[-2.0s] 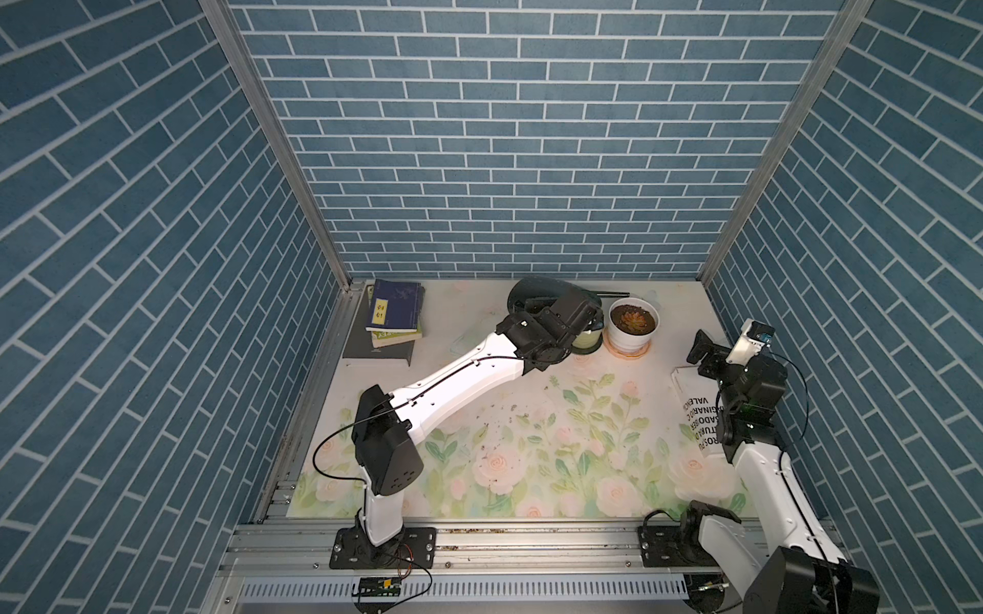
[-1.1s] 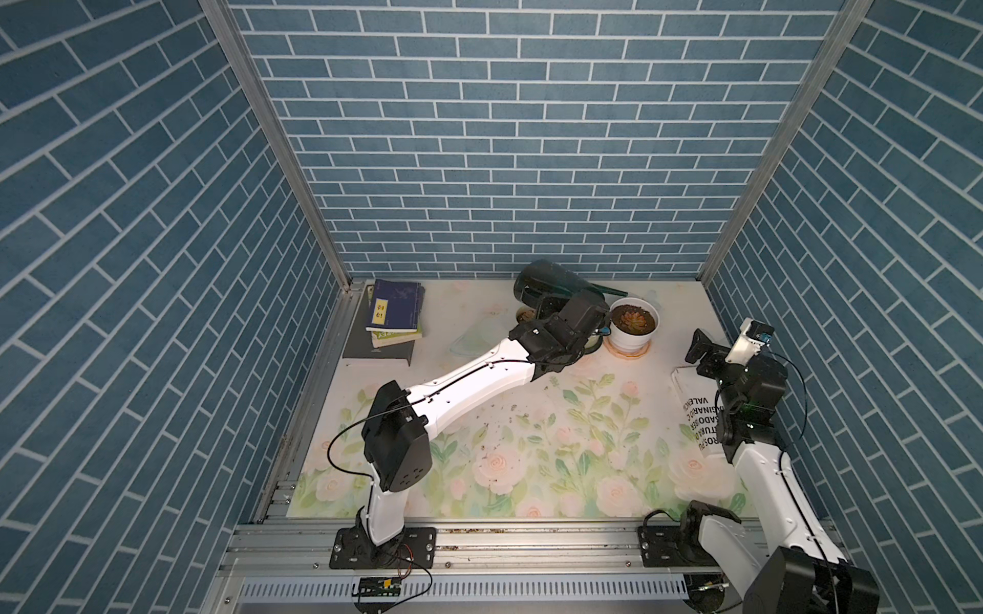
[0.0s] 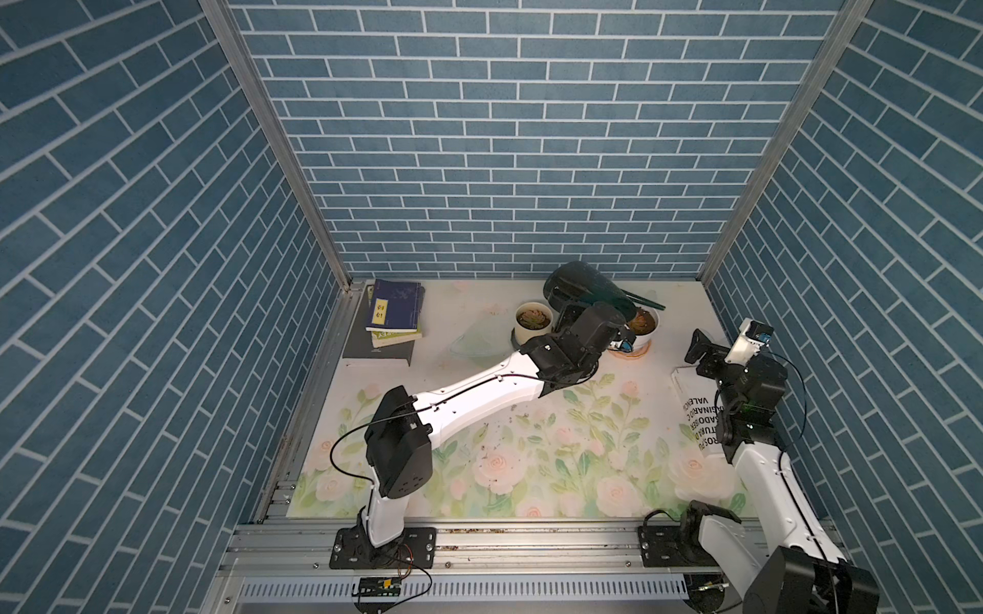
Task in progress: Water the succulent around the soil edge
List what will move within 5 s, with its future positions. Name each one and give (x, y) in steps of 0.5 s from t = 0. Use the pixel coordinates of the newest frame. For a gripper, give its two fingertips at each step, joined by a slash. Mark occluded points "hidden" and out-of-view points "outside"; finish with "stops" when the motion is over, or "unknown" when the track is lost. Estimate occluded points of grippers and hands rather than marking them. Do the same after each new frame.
dark green watering can: (591, 292) (576, 307) (564, 290) (570, 305) (562, 309) (558, 301) (566, 293) (580, 301) (571, 308) (559, 305) (569, 306)
left gripper: (570, 301)/(574, 309) (553, 315)/(558, 322) (545, 299)/(550, 307) (548, 312)/(553, 320) (542, 316)/(547, 324) (541, 310)/(546, 317) (549, 301)/(554, 309) (561, 307)/(565, 315) (548, 316)/(553, 323) stops

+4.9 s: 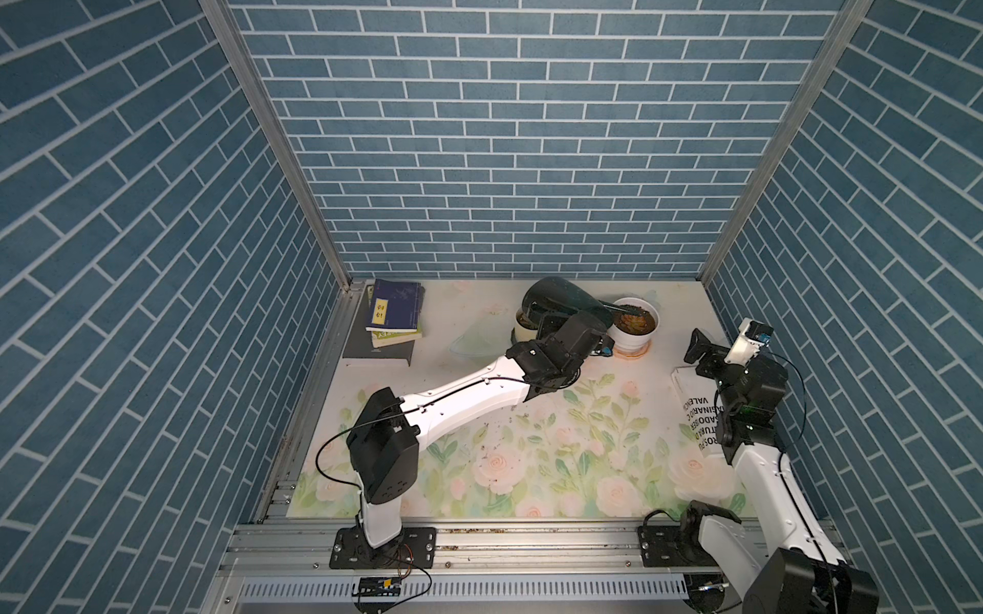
dark green watering can: (568, 305) (570, 308) (556, 301) (571, 299) (561, 302) (555, 301) (558, 296) (558, 297) (555, 297) (530, 297) (484, 291)
left gripper: (545, 313)/(550, 321) (543, 313)/(548, 321) (532, 308)/(537, 316) (545, 306)/(549, 313) (537, 308)/(542, 316) (532, 308)/(537, 315) (536, 305)/(541, 312) (536, 308)/(541, 316) (530, 309)/(535, 317) (500, 308)/(506, 316) (465, 315)/(474, 320)

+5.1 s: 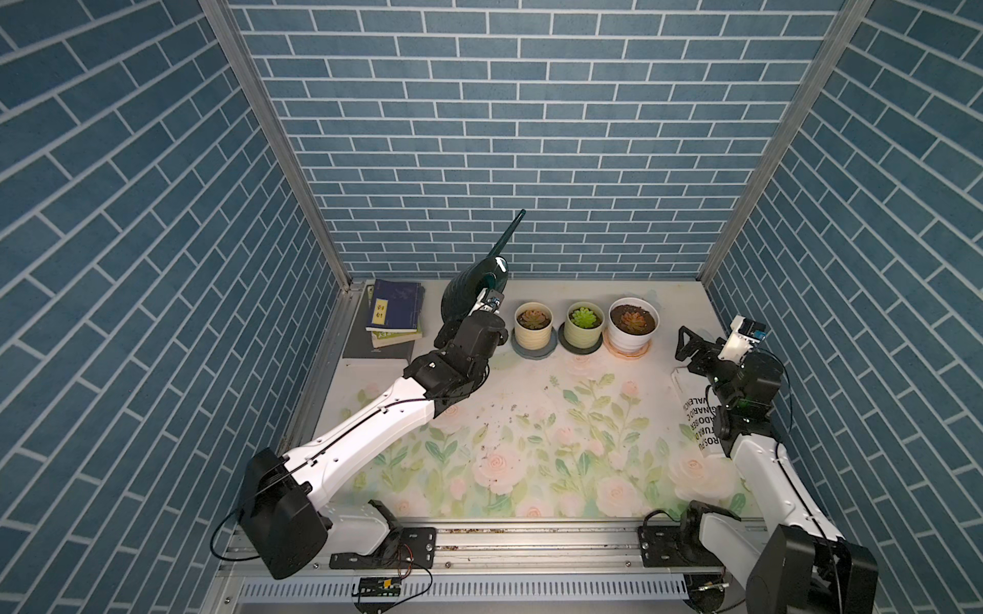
dark green watering can: (475, 290) (459, 305) (475, 310) (480, 311) stops
left gripper: (458, 316)/(467, 321) (452, 327)/(462, 327) (468, 322)/(477, 323) (474, 317)/(483, 319) (478, 318)/(487, 319) (478, 318)/(487, 319) (459, 315)/(491, 322) (427, 319)/(468, 327) (372, 341)/(419, 336) (369, 355)/(414, 349) (372, 361)/(416, 355)
right gripper: (682, 327)/(727, 339) (700, 319)/(739, 341) (704, 323)/(742, 345) (699, 329)/(736, 349) (691, 330)/(730, 348) (694, 328)/(731, 347) (697, 327)/(736, 347) (700, 327)/(737, 348) (714, 348)/(746, 370) (708, 364)/(742, 384) (688, 362)/(730, 378)

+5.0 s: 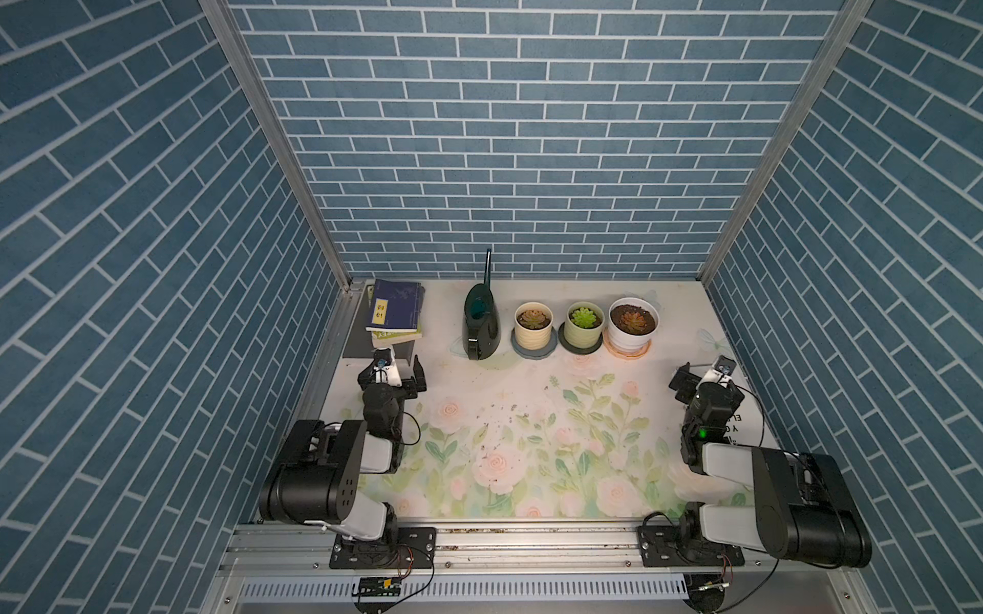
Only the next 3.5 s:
right gripper: (688, 362)/(730, 378) (665, 356)/(708, 364) (654, 359)/(699, 364) (650, 357)/(696, 363) (641, 359)/(691, 364) stops

